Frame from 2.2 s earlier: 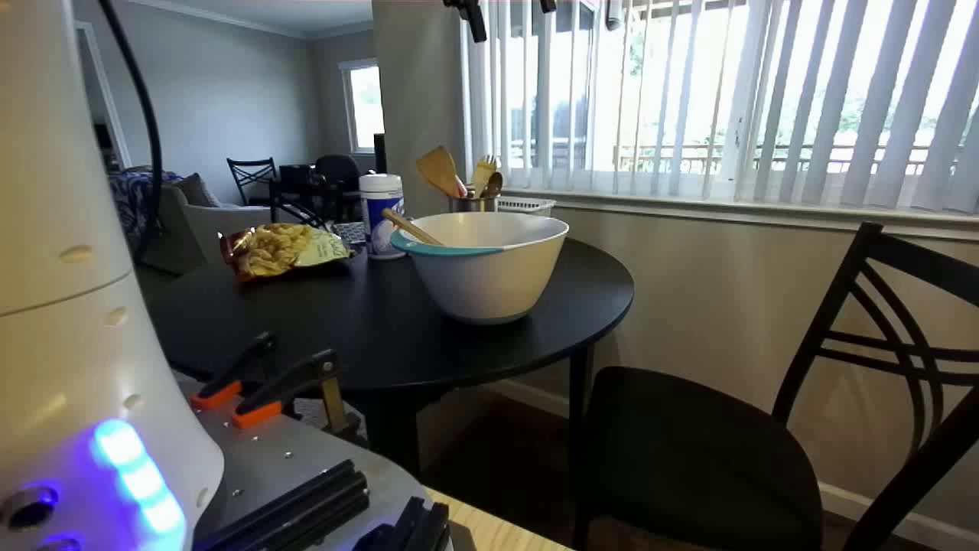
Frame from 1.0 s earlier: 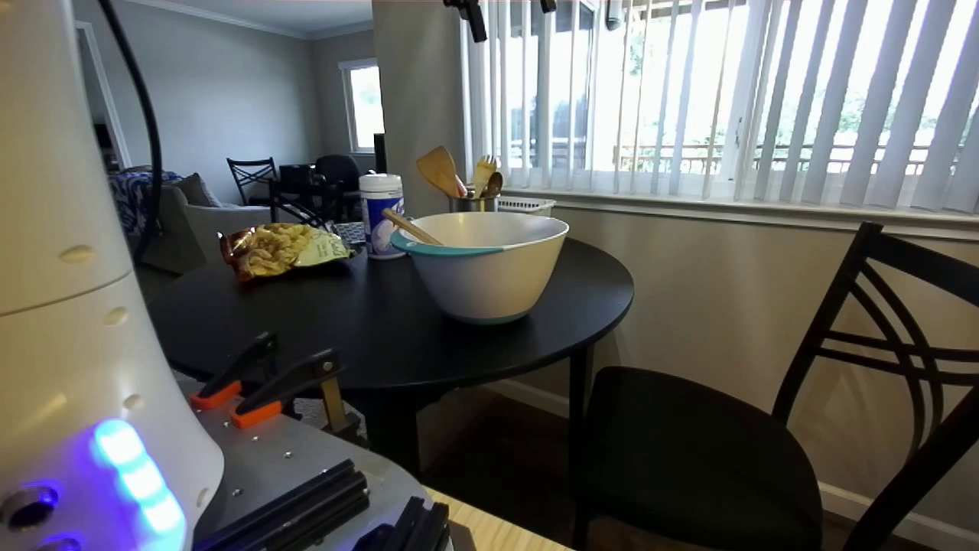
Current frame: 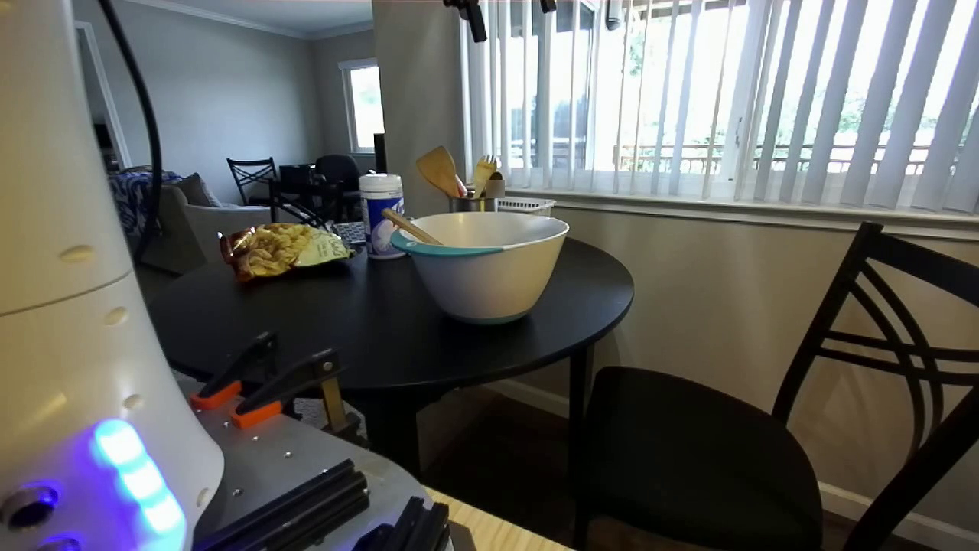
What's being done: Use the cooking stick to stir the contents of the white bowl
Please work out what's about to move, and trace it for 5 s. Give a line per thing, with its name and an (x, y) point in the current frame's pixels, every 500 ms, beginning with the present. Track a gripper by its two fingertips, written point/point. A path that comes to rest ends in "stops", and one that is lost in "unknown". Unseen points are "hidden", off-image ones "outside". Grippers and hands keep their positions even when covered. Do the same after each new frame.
gripper: (548, 13)/(486, 41) (548, 13)/(486, 41) (491, 44)/(433, 62) (384, 112)/(327, 121) (342, 130)/(284, 143) (359, 162)/(305, 183) (368, 196)/(315, 216) (368, 197)/(315, 216) (368, 197)/(315, 216) (368, 196)/(315, 216) (373, 179)/(323, 201)

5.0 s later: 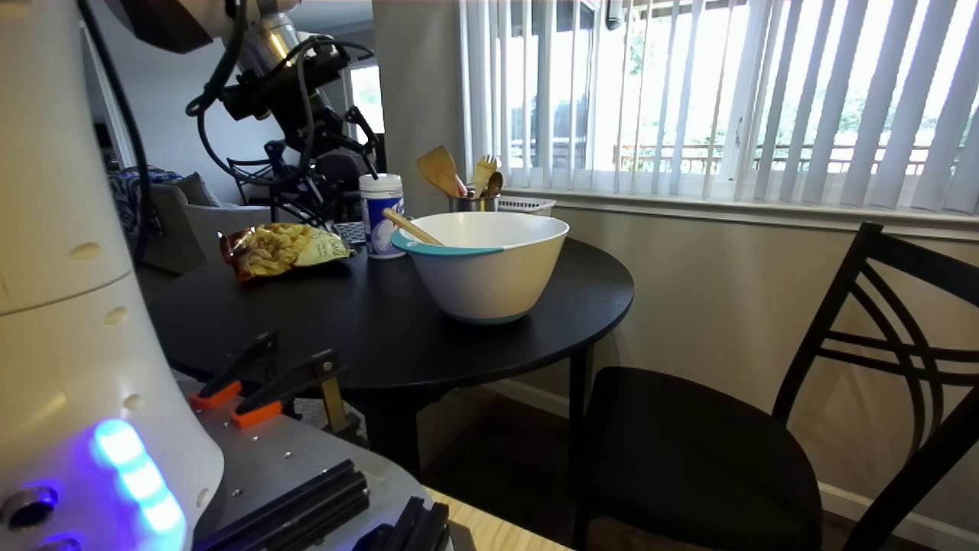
wooden cooking stick: (438, 246) (438, 246) (438, 246) (438, 246) (438, 246) (438, 245) (439, 240) (441, 230) (461, 218) (467, 212) (459, 209)
gripper: (373, 179)/(323, 201) (386, 169)/(343, 201) (400, 193)/(362, 226) (411, 207)/(375, 239) (418, 196)/(385, 231) (419, 192)/(391, 222) (414, 204)/(402, 217) (415, 202)/(410, 207) (431, 169)/(425, 173) (452, 164)/(446, 167) (454, 159)/(447, 160)

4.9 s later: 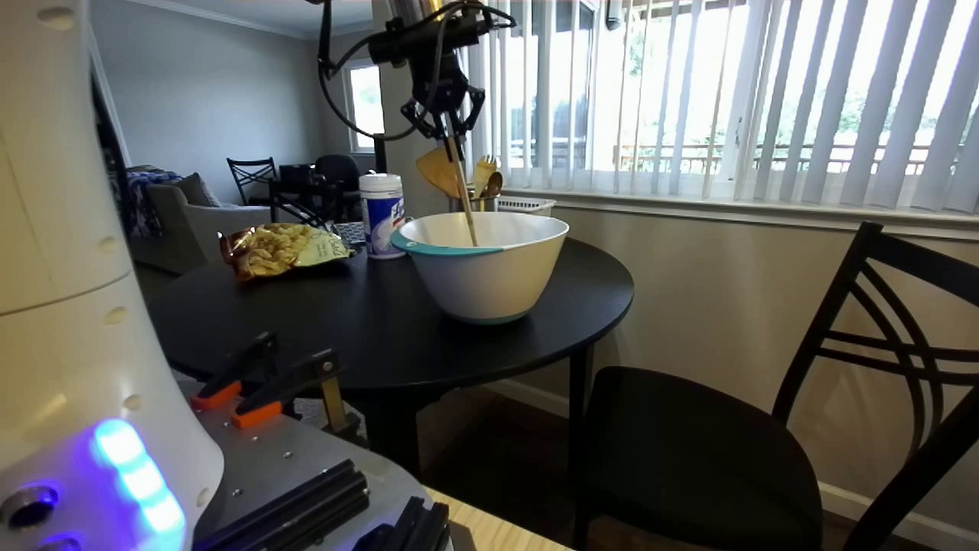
wooden cooking stick: (467, 208) (436, 210) (432, 209) (448, 210) (469, 210) (463, 208) (427, 210) (426, 210) (460, 213) (473, 211) (460, 214)
gripper: (460, 160)/(453, 161) (434, 161)/(427, 161) (427, 161)/(420, 162) (458, 163)/(451, 163) (474, 162)/(467, 162) (456, 151)/(449, 152) (418, 158)/(412, 159) (421, 162)/(414, 163) (452, 163)/(445, 164) (466, 162)/(460, 163) (452, 161)/(445, 162)

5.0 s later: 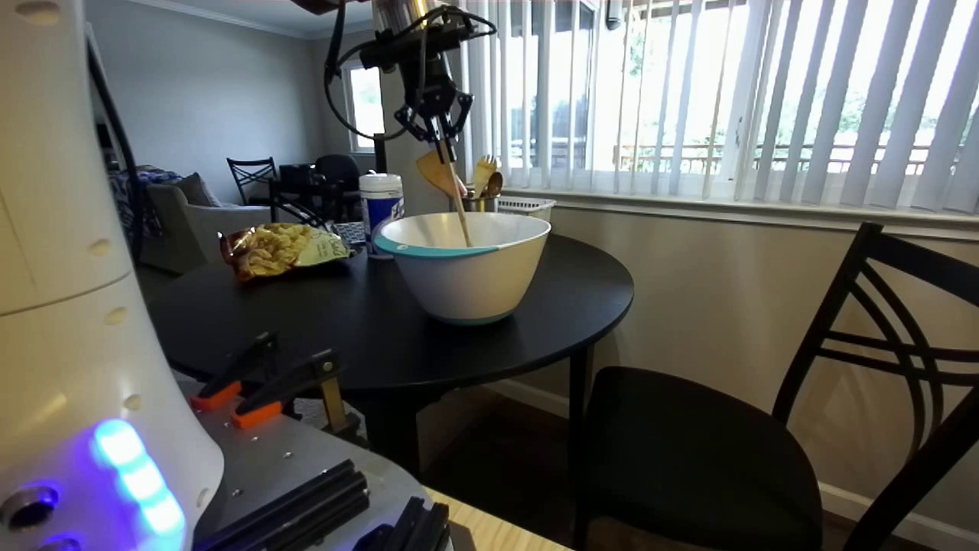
wooden cooking stick: (460, 214) (434, 213) (424, 211) (433, 212) (449, 213) (436, 216) (433, 221) (448, 223) (465, 223) (476, 221) (458, 223)
gripper: (452, 161)/(445, 162) (425, 160)/(418, 161) (418, 162)/(411, 163) (425, 165)/(418, 166) (448, 164)/(441, 164) (429, 165)/(422, 166) (428, 174)/(421, 175) (436, 187)/(428, 188) (461, 183)/(453, 185) (472, 172)/(464, 174) (455, 176)/(448, 178)

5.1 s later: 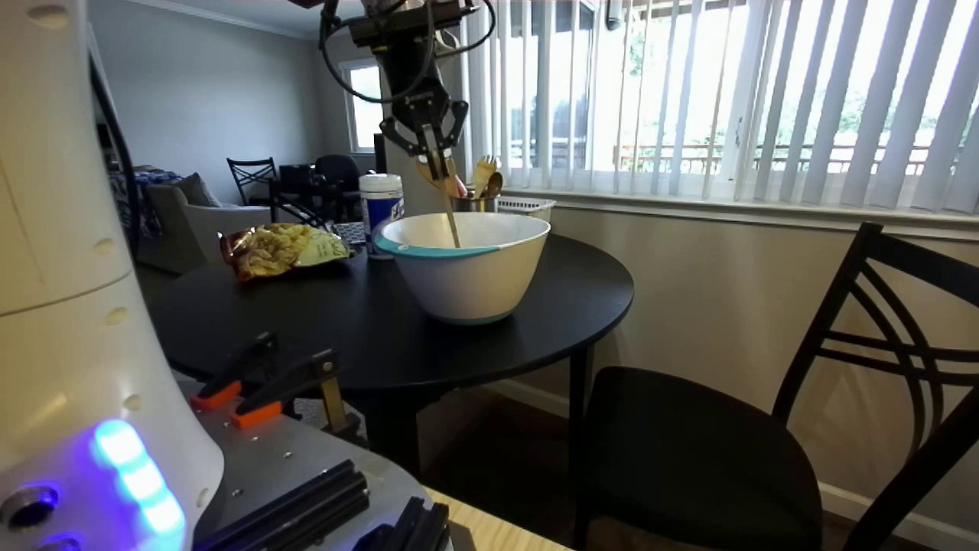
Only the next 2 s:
wooden cooking stick: (451, 223) (430, 223) (430, 223) (445, 234) (467, 253)
gripper: (446, 177)/(439, 180) (424, 180)/(417, 182) (424, 183)/(417, 185) (435, 174)/(414, 180) (449, 163)/(398, 176)

